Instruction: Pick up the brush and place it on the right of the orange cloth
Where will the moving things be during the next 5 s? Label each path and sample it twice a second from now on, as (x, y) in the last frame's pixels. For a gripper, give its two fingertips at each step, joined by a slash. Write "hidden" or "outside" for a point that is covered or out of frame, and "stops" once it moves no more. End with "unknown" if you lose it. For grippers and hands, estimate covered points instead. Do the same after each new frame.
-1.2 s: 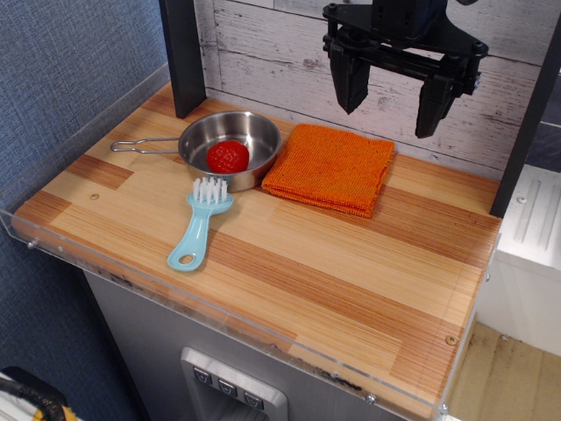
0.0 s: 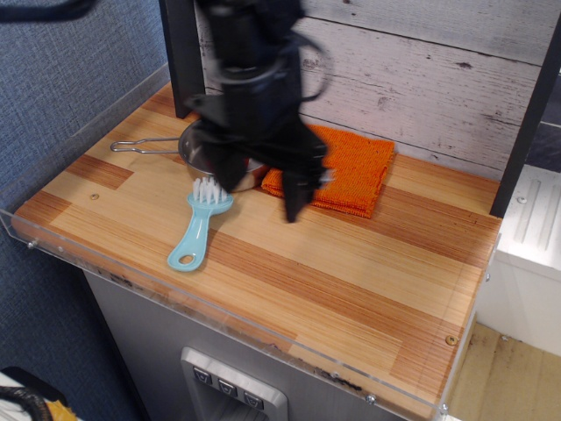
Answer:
light blue brush: (200, 222) (200, 222) (200, 222) (200, 222) (200, 222) (201, 221) (208, 219) (209, 214) (263, 193) (382, 195) (432, 226)
black robot gripper: (228, 191)/(292, 221) (160, 201)/(223, 224) (146, 215)/(206, 232) (158, 218)/(216, 235) (165, 226)/(223, 244) (171, 235)/(225, 252) (187, 233)/(224, 244) (191, 232)/(223, 241) (244, 214)/(279, 224) (360, 216)/(396, 225) (406, 242)/(445, 252)

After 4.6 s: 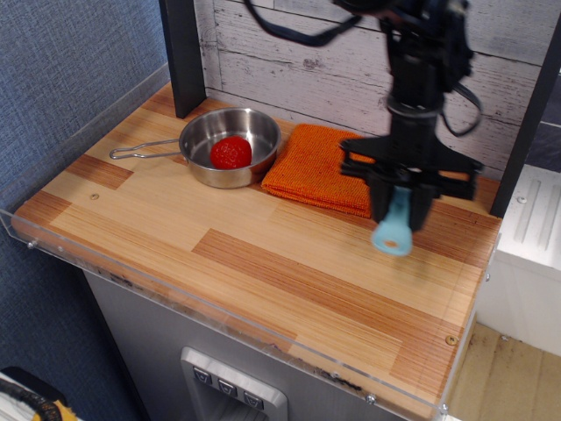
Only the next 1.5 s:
light blue brush: (402, 202) (439, 232) (442, 243) (438, 241)
black robot gripper: (380, 222)/(415, 231) (412, 247)/(453, 257) (386, 255)/(453, 273) (348, 191)/(423, 208)

